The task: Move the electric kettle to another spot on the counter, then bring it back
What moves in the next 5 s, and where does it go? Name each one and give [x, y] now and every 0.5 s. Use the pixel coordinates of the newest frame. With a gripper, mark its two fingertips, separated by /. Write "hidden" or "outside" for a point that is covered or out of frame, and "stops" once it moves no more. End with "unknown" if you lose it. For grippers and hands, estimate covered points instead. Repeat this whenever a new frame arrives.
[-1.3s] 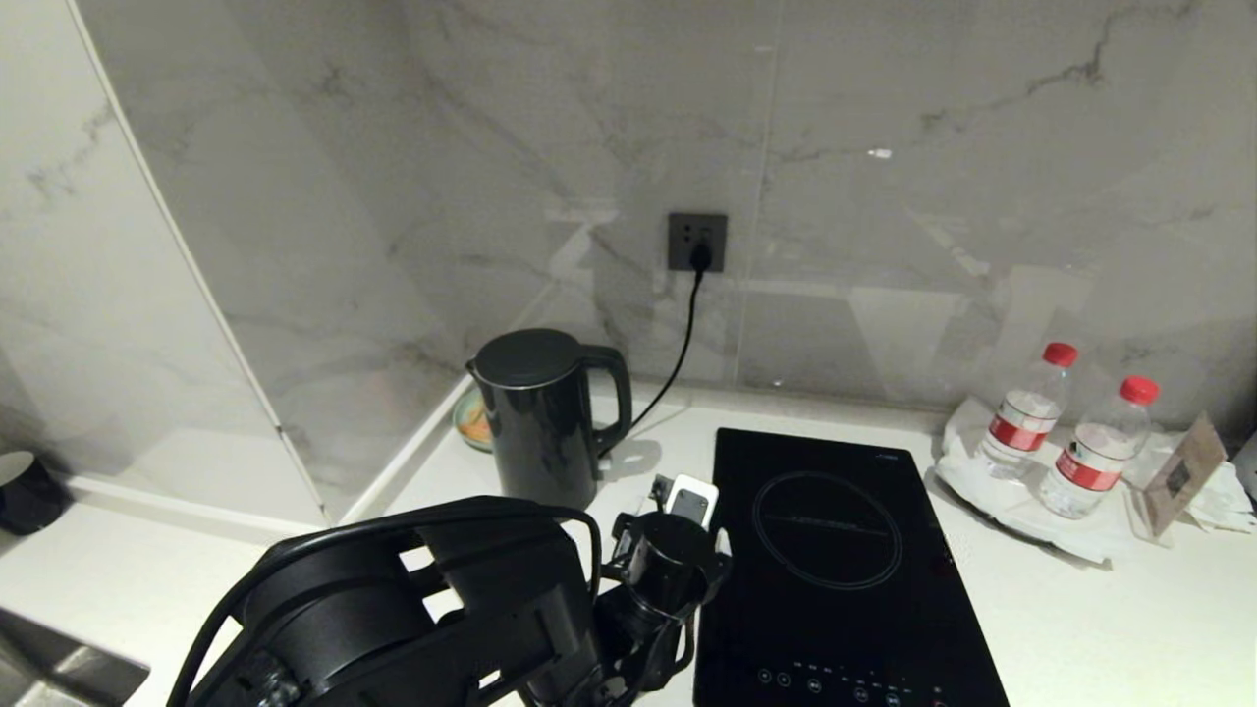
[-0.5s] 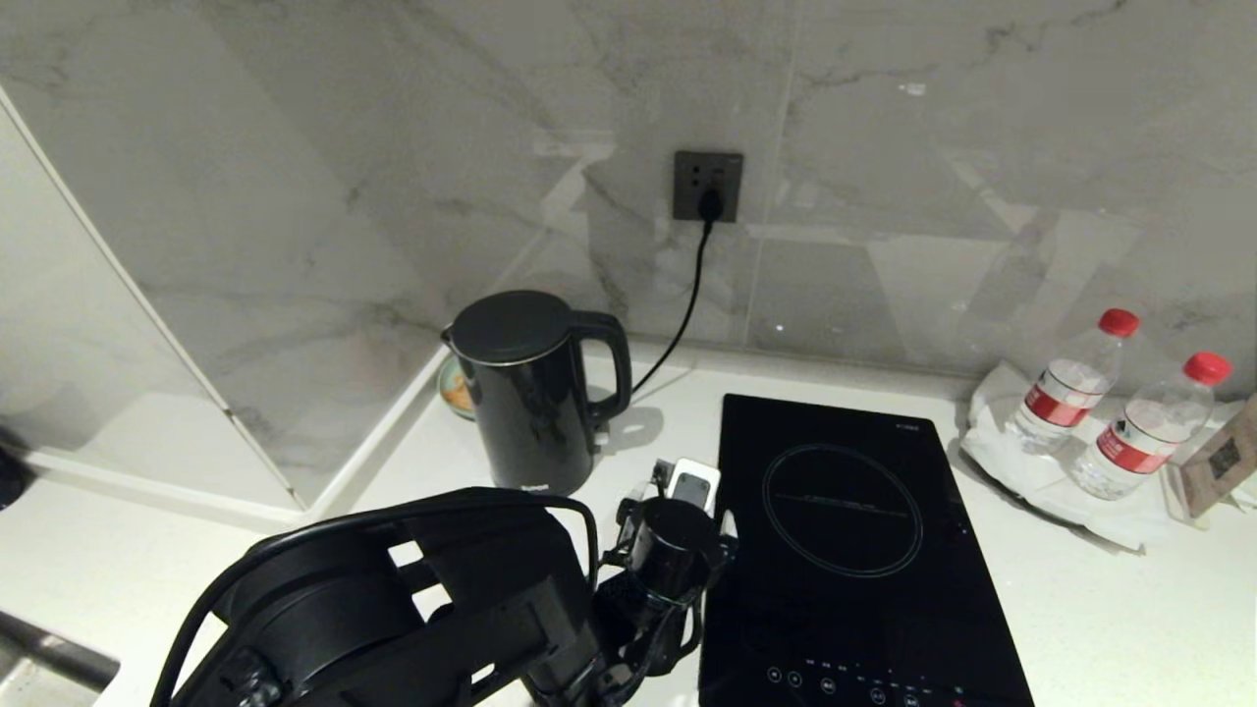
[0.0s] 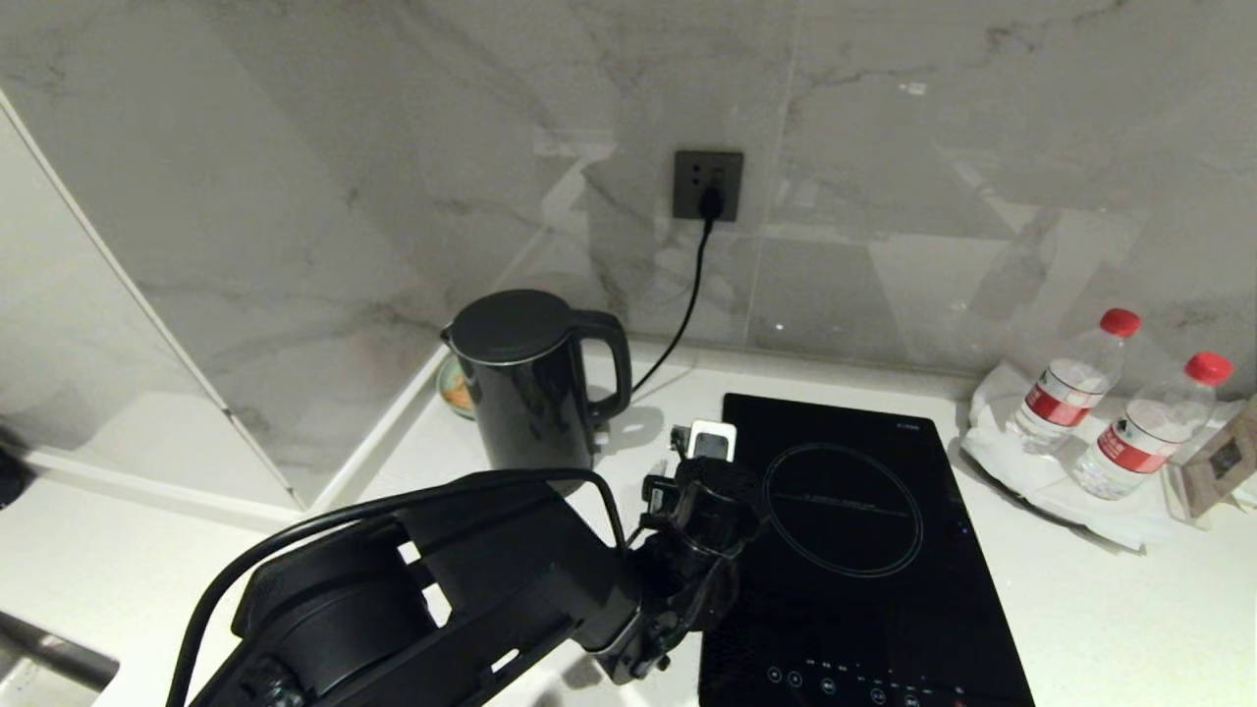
robot's left gripper: [667, 458]/[752, 472] [670, 452]/[751, 456] [650, 432]/[728, 430] [629, 424]/[704, 419] [623, 431]/[696, 427] [621, 436]/[694, 433] [617, 441]/[689, 438] [614, 445]/[687, 442] [611, 425]/[687, 419] [589, 415]/[661, 407] [587, 426]/[659, 420]

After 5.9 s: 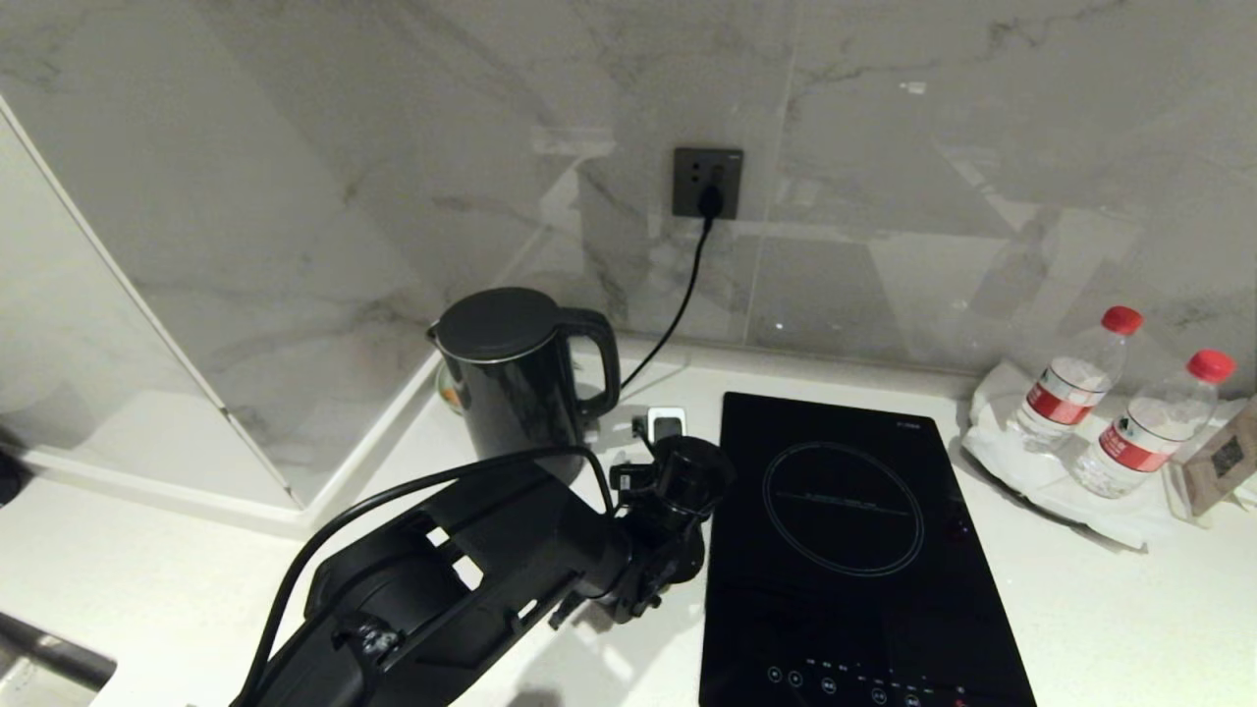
robot's left gripper: [622, 449]/[698, 446] [605, 455]/[685, 452] [572, 414]/[662, 400] [586, 388]/[677, 374] [605, 366]/[692, 354] [598, 353]/[680, 341] [594, 341]/[675, 327] [589, 335]/[669, 322] [586, 335]/[665, 321] [582, 336]/[661, 322] [603, 334]/[636, 329]

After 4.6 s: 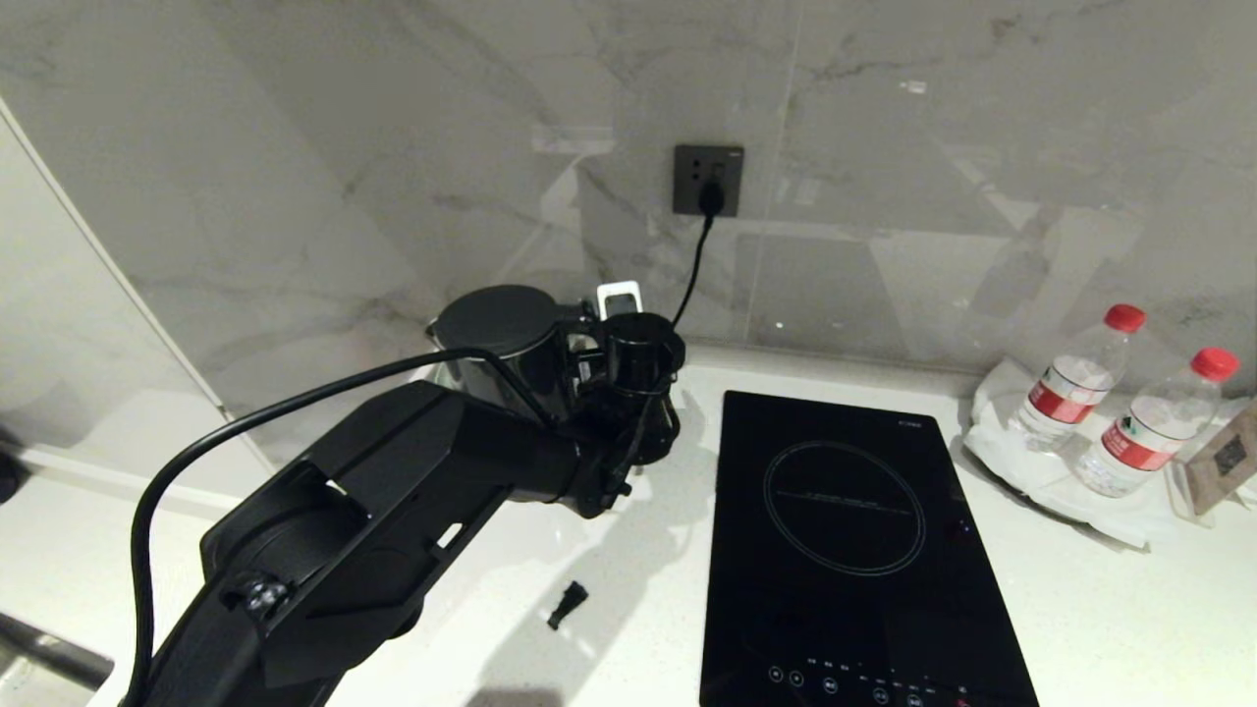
black electric kettle: [519, 391] [522, 388] [521, 384] [512, 378] [492, 380] [469, 383] [446, 387] [424, 392] [410, 398] [402, 423] [378, 475]
robot's left gripper: [584, 335]/[659, 322] [609, 333]/[628, 330] [606, 329]/[623, 326] [595, 305]/[614, 301] [586, 285]/[606, 281] [578, 285]/[600, 281] [543, 313]/[568, 311] [516, 313]/[542, 311] [512, 310]/[539, 308] [510, 328]/[537, 326] [489, 378]/[517, 377]

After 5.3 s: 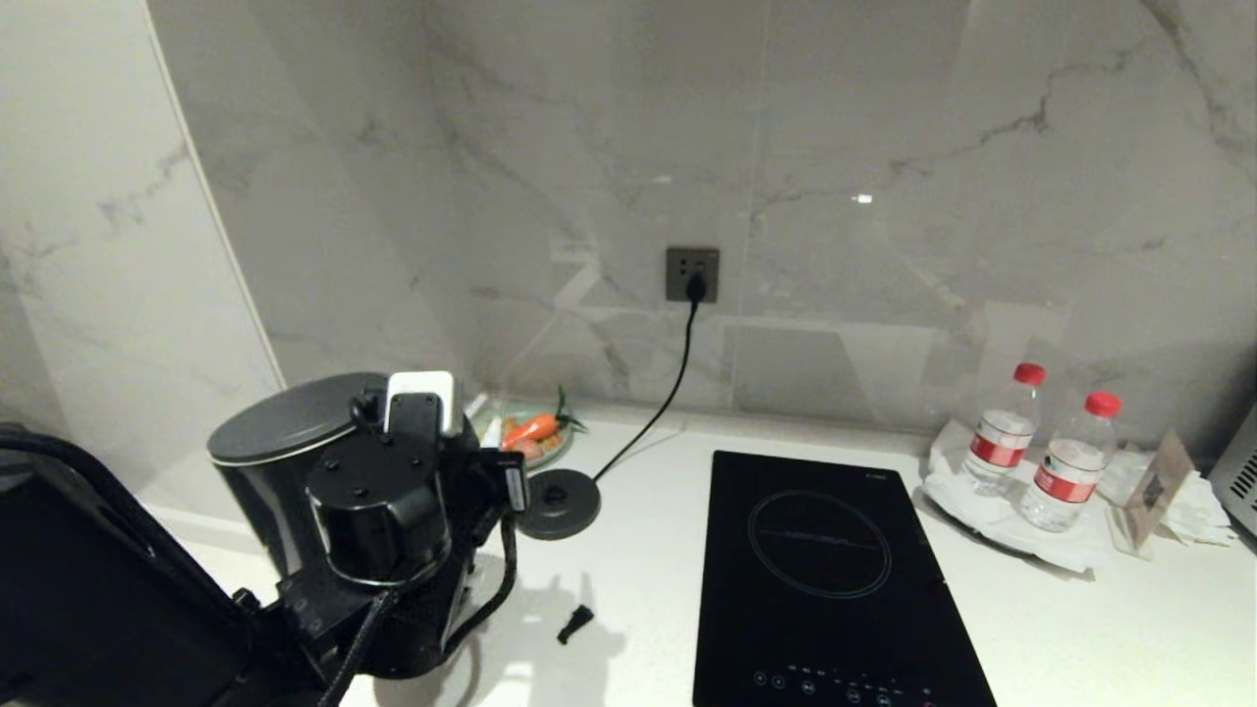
black electric kettle: [346, 522] [295, 576] [275, 601] [282, 595] [280, 596] [276, 596] [274, 592] [283, 552] [278, 535] [261, 539] [244, 554]
robot's left gripper: [460, 419]/[488, 417] [413, 475]/[443, 474] [395, 508]/[425, 508] [388, 504]/[420, 504] [381, 499]/[414, 498] [379, 498]/[411, 497] [384, 495]/[415, 494] [370, 456]/[400, 453] [346, 438]/[374, 434] [332, 460]/[357, 456] [330, 494]/[353, 491]

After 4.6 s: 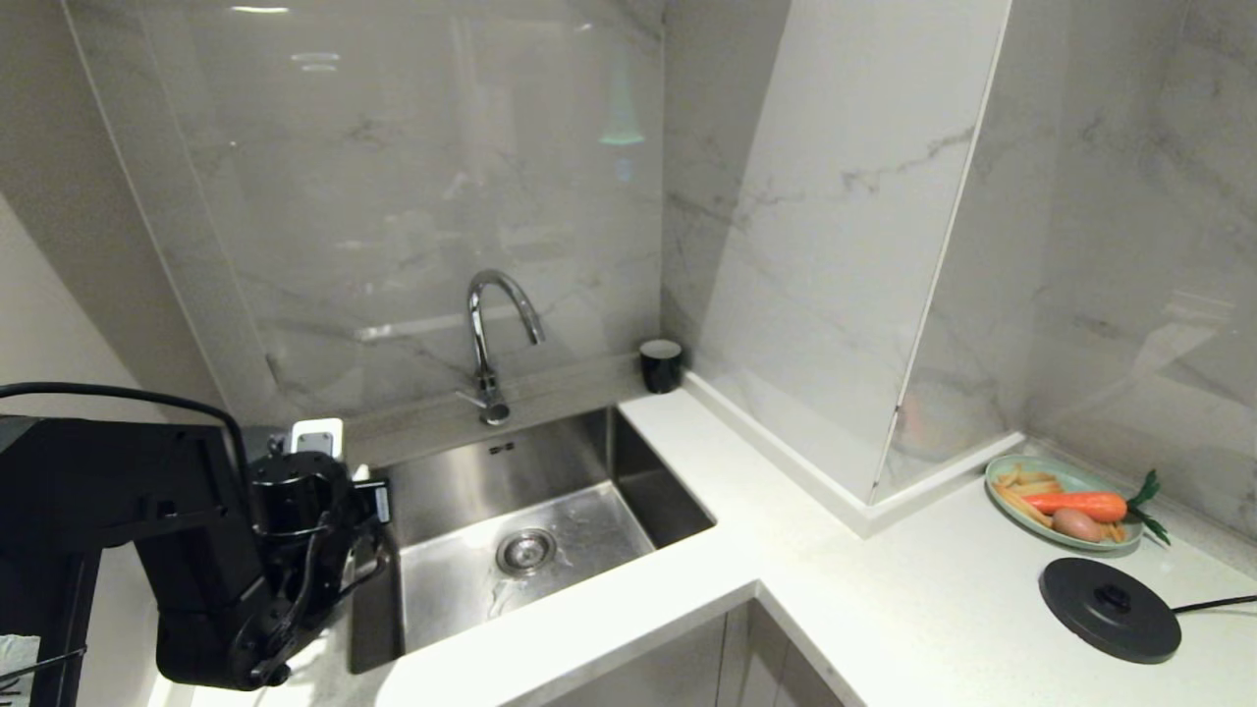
robot's left gripper: [331, 471]/[355, 468] [330, 499]/[353, 495] [329, 502]/[352, 498] [329, 496]/[352, 492] [320, 497]/[363, 491] [302, 514]/[376, 502] [296, 527]/[383, 510] [303, 514]/[392, 495] [296, 524]/[389, 503] [307, 525]/[396, 505] [318, 506]/[407, 488]

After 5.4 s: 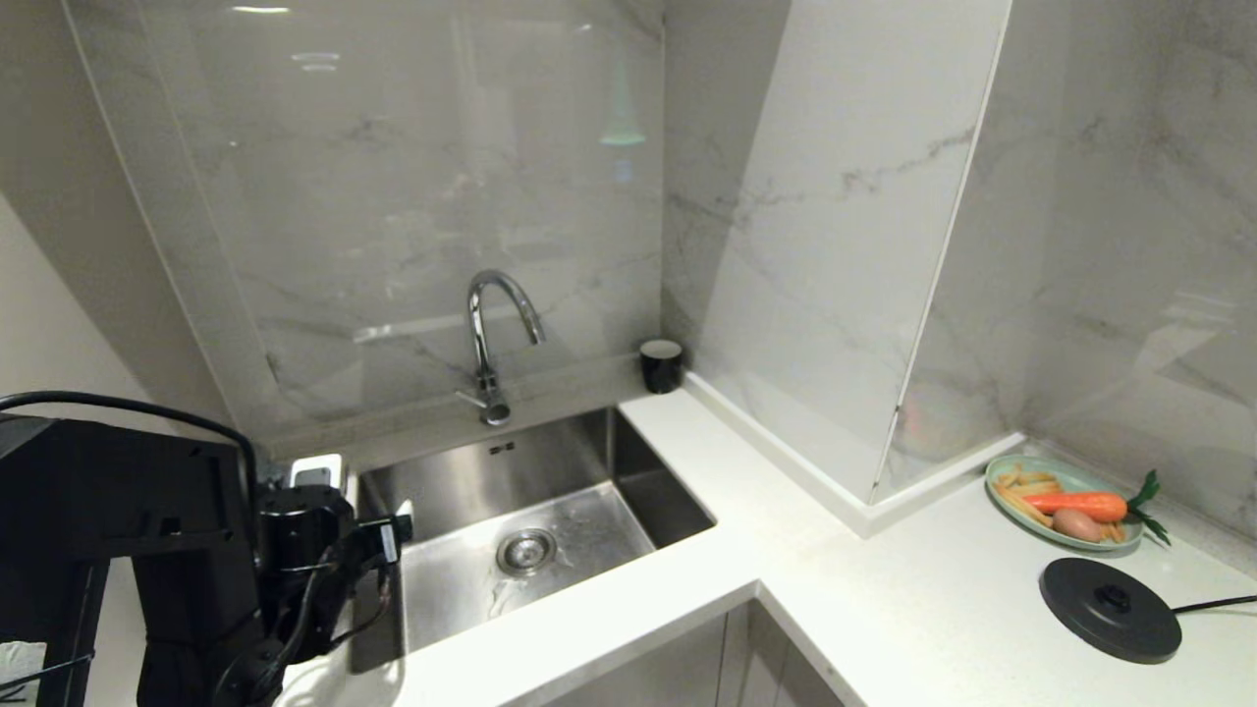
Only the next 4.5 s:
robot's left gripper: [312, 521]/[404, 503] [300, 538]/[395, 517] [278, 561]/[380, 537] [265, 575]/[375, 551] [212, 494]/[338, 470] [62, 455]/[232, 437] outside/[65, 452] outside outside outside

